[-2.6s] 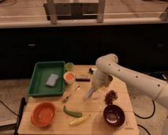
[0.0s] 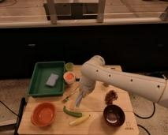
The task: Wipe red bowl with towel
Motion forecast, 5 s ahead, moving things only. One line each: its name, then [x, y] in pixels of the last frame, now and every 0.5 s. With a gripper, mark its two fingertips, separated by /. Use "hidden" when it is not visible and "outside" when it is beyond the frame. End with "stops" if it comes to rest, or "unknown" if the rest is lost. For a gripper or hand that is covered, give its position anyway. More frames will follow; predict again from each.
gray-blue towel: [79, 99] [74, 102] [68, 104] [63, 106] [57, 108] [53, 110] [52, 111] [51, 112] [49, 112] [48, 113] [47, 114]
robot's right gripper: [82, 97]/[81, 96] [78, 99]/[77, 98] [71, 101]/[70, 100] [66, 102]/[65, 101] [62, 104]/[61, 103] [56, 106]/[55, 106] [51, 108]/[50, 107] [49, 108]/[48, 108] [47, 109]/[46, 108] [47, 109]/[46, 108] [46, 109]/[45, 109]

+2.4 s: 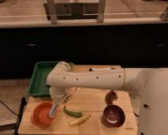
gray-blue towel: [53, 110] [52, 111] [51, 111] [50, 112] [49, 113] [47, 113] [46, 114] [45, 115] [44, 115] stops
robot's right gripper: [56, 106]/[55, 105] [52, 108]/[51, 107] [50, 108]/[49, 108] [47, 109]/[46, 108] [47, 109]/[45, 108] [46, 109]/[45, 109] [46, 110]/[45, 109] [46, 111]/[44, 110] [46, 112]/[45, 111] stops

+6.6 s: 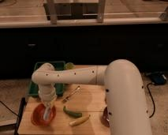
gray-blue towel: [47, 113] [44, 114] [40, 115] [39, 115] [43, 115] [47, 114] [45, 113] [40, 113] [45, 118] [49, 117] [48, 112]
robot's right gripper: [49, 109]/[48, 109] [45, 106]/[44, 106] [39, 107]/[38, 107] [39, 115]/[38, 115] [46, 118]/[45, 118] [50, 112]/[48, 112] [45, 107]/[43, 107] [39, 110]/[38, 110] [46, 116]/[45, 116] [51, 113]/[50, 113] [48, 108]/[47, 108]

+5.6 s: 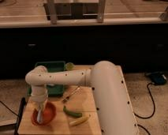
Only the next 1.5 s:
gray-blue towel: [40, 116] [43, 122] [49, 118] [48, 112]
robot's right gripper: [40, 114]/[38, 114] [44, 121]/[43, 121] [52, 114]/[50, 114] [48, 108]/[47, 108]

